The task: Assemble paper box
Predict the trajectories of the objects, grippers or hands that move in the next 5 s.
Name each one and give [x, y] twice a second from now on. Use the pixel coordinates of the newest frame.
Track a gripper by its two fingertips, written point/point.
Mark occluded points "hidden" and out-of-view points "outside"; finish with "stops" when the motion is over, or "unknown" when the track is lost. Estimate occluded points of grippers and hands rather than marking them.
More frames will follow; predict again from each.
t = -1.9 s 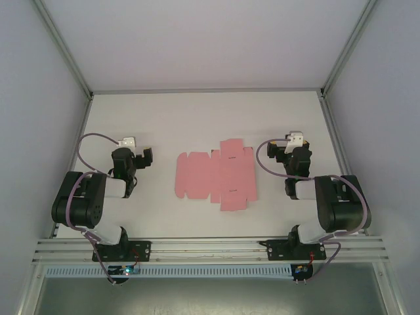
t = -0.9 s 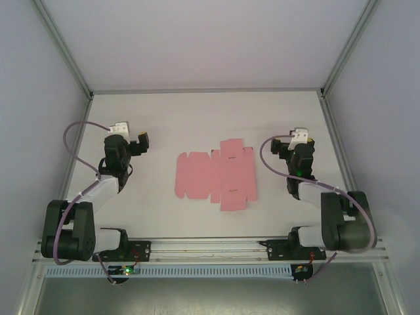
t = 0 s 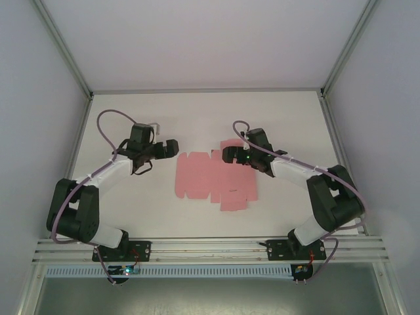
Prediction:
pink paper box: [217, 175] [217, 174] [215, 171] [216, 160] [217, 146] [215, 133] [211, 131] [207, 132] [209, 145] [211, 158] [217, 172]
robot's left gripper: [156, 149]/[176, 146] [171, 159]/[189, 156] [186, 166]/[195, 162] [194, 158]/[195, 158] [193, 140]/[193, 140] [183, 135]/[183, 136] [181, 136]/[181, 137] [177, 137]/[177, 137] [155, 148]/[172, 146] [137, 142]/[158, 138] [141, 142]/[162, 138]
robot's right gripper: [226, 152]/[245, 153] [227, 156]/[245, 158] [226, 154]/[243, 157] [229, 152]/[246, 155] [251, 137]/[267, 137] [250, 139]/[257, 135] [253, 132]/[253, 131] [246, 126]/[246, 125] [232, 120]/[233, 120] [228, 127]/[228, 127] [229, 147]/[229, 147]

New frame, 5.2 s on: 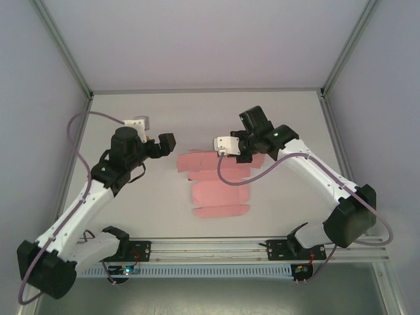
pink paper box: [220, 179] [217, 173] [216, 171] [215, 169] [213, 166] [210, 162] [207, 158] stops
robot's left gripper: [151, 138]/[172, 136] [191, 135]/[202, 146] [198, 144]/[203, 152] [199, 145]/[201, 149] [199, 141]/[200, 143] [198, 138]/[201, 139] [204, 134]/[204, 134] [199, 136]/[204, 136] [166, 129]/[187, 129] [176, 142]/[187, 142] [180, 141]/[189, 141]
robot's right gripper: [226, 149]/[226, 149] [223, 145]/[223, 144] [222, 145]/[222, 145] [222, 143]/[222, 143] [220, 140]/[220, 140] [219, 137]/[219, 136] [218, 136]/[218, 136] [216, 137]/[216, 137] [229, 136]/[229, 136] stops

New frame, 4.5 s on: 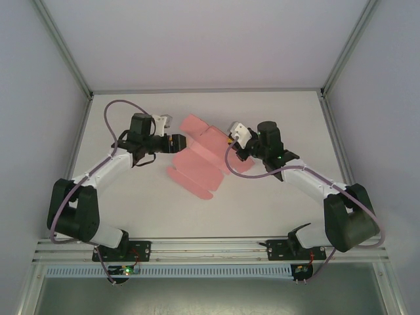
pink paper box: [206, 156] [207, 157] [207, 159] [207, 160] [211, 166] [211, 168] [211, 170] [212, 170] [213, 170] [214, 172] [214, 173]
robot's left gripper: [176, 142]/[187, 142] [180, 141]/[189, 141] [187, 139]/[188, 139] [199, 145]/[200, 146] [204, 152]/[204, 152] [206, 154]/[207, 154] [197, 149]/[209, 153] [163, 134]/[185, 134] [159, 129]/[178, 124] [182, 133]/[197, 131] [186, 146]/[198, 146]
robot's right gripper: [229, 137]/[229, 137] [229, 137]/[229, 137] [229, 138]/[230, 137] [226, 141]/[226, 141] [224, 142]/[224, 142] [223, 143]/[224, 143] [225, 146]/[225, 145] stops

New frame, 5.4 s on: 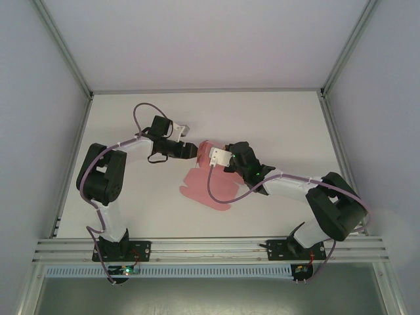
pink paper box: [215, 174] [216, 179] [219, 181] [219, 181] [218, 180] [217, 178] [215, 176] [215, 174] [212, 172] [211, 170] [212, 166]
robot's left gripper: [189, 153]/[199, 154] [198, 153]/[204, 156] [200, 158]/[206, 162] [199, 162]/[205, 167] [202, 160]/[208, 165] [206, 157]/[210, 161] [209, 154]/[210, 154] [209, 151]/[210, 152] [209, 152]/[210, 152] [205, 149]/[206, 150] [201, 139]/[202, 139]
robot's right gripper: [225, 147]/[225, 147] [226, 153]/[226, 153] [225, 155]/[225, 155] [222, 161]/[222, 161] [223, 163]/[223, 163] [221, 162]/[221, 162] [219, 161]/[219, 160] [220, 160]/[220, 160] [221, 162]/[223, 156] [220, 159]/[236, 138] [245, 132]/[271, 123]

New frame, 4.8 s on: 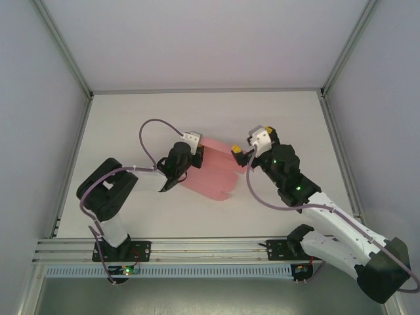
pink paper box: [211, 167] [212, 164] [212, 163] [211, 161] [212, 158] [213, 157] [213, 157] [213, 155] [213, 153] [213, 148] [212, 145]
robot's left gripper: [202, 146]/[203, 146] [199, 142]/[200, 142] [198, 144]/[200, 144] [197, 142]/[198, 142] [200, 138]/[201, 138] [200, 140]/[201, 140] [199, 141]/[200, 142] [198, 143]/[199, 143] [199, 140]/[200, 140] [197, 138]/[198, 138] [196, 136]/[197, 136]
robot's right gripper: [236, 143]/[260, 129] [244, 136]/[267, 128] [239, 146]/[260, 138] [231, 151]/[248, 142] [235, 144]/[254, 132] [239, 134]/[245, 129] [239, 139]/[240, 138] [233, 139]/[234, 139] [233, 139]/[234, 138] [222, 127]/[224, 127] [235, 125]/[241, 125]

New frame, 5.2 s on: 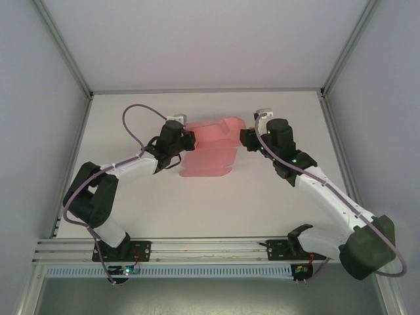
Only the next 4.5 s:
pink paper box: [211, 144] [212, 143] [212, 144] [211, 143] [211, 145] [210, 149] [208, 151] stops
robot's right gripper: [242, 129]/[249, 128] [247, 152]/[254, 151] [243, 144]/[247, 143] [236, 142]/[241, 141] [238, 137]/[249, 135] [228, 141]/[241, 137] [229, 142]/[241, 137] [235, 144]/[249, 137] [258, 136]/[273, 132] [250, 141]/[260, 138]

